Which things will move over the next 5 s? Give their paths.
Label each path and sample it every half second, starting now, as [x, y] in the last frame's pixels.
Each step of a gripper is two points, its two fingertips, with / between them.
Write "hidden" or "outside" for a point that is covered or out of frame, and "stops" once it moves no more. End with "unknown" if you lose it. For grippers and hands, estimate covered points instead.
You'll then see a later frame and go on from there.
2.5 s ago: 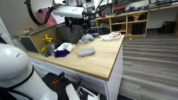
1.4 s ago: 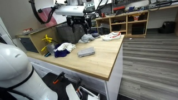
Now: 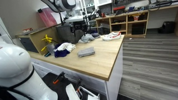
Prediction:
gray towel: [86, 52] [86, 52] [86, 52] [86, 52] [86, 52] [86, 52] [86, 52] [87, 51] [88, 50] [88, 48] [88, 47]
gripper: [85, 36]/[76, 37] [83, 40]/[75, 41] [83, 44]/[76, 46] [83, 49]/[75, 50] [84, 52]/[78, 54] [82, 54]/[79, 55] [82, 51]/[82, 51] [88, 45]/[88, 45] [92, 42]/[92, 42] [90, 36]/[90, 36] [89, 35]/[89, 35]

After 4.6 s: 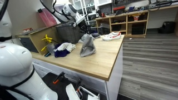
gray towel: [88, 47] [88, 47] [90, 45] [93, 40] [93, 35] [92, 31] [89, 31] [89, 32] [87, 36] [83, 38] [77, 38]
gripper: [89, 35]/[89, 35] [90, 35]/[90, 35] [92, 34]/[92, 34] [94, 26]/[94, 27] [91, 16]/[91, 16] [87, 8]/[87, 9] [84, 5]/[84, 5] [83, 8]/[83, 9] [82, 13]/[82, 13] [78, 16]/[78, 16] [72, 14]/[72, 14]

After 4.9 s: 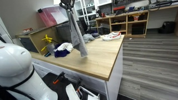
gray towel: [78, 38] [77, 40] [82, 43] [87, 46] [91, 49] [93, 51] stops
gripper: [73, 14]/[73, 14] [72, 14]/[72, 15] [83, 24]/[82, 24] [91, 32]/[90, 32] [96, 30]/[96, 30] [99, 30]/[96, 32] [98, 26]/[92, 29] [92, 33]/[86, 34] [89, 39]/[83, 38] [89, 42]/[83, 42] [92, 46]/[86, 46]

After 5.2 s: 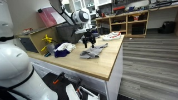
gray towel: [93, 51] [93, 51] [93, 51] [93, 52] [93, 52] [91, 53] [87, 57] stops
gripper: [93, 48]/[87, 48] [92, 52]/[85, 51] [89, 54]/[83, 54] [90, 56]/[84, 57] [88, 57]/[85, 58] [81, 59]/[81, 59] [76, 57]/[72, 57] [82, 51]/[74, 52] [90, 50]/[82, 50] [94, 53]/[86, 53] [97, 53]/[90, 54]

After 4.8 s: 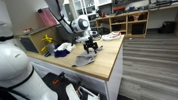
gray towel: [87, 57] [87, 57] [87, 57] [87, 57] [87, 56] [86, 53] [85, 51] [84, 51] [82, 51] [79, 51] [77, 52]
gripper: [96, 53]/[89, 53] [97, 54]/[91, 54] [95, 55]/[93, 55] [94, 53]/[94, 53] [92, 43]/[92, 43] [86, 37]/[86, 37] [81, 35]/[81, 35] [78, 36]/[77, 36] [75, 37]/[74, 37] [70, 37]/[70, 37] [71, 37]/[69, 37]

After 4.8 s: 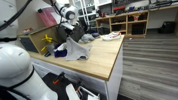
gripper: [68, 37]/[68, 37] [78, 37]/[73, 36] [86, 42]/[80, 40] [86, 49]/[79, 47] [85, 55]/[78, 54] [86, 58]/[79, 58] [89, 57]/[83, 59] [90, 57]/[85, 59] [92, 55]/[88, 57] [90, 56]/[90, 56] [91, 48]/[91, 48]

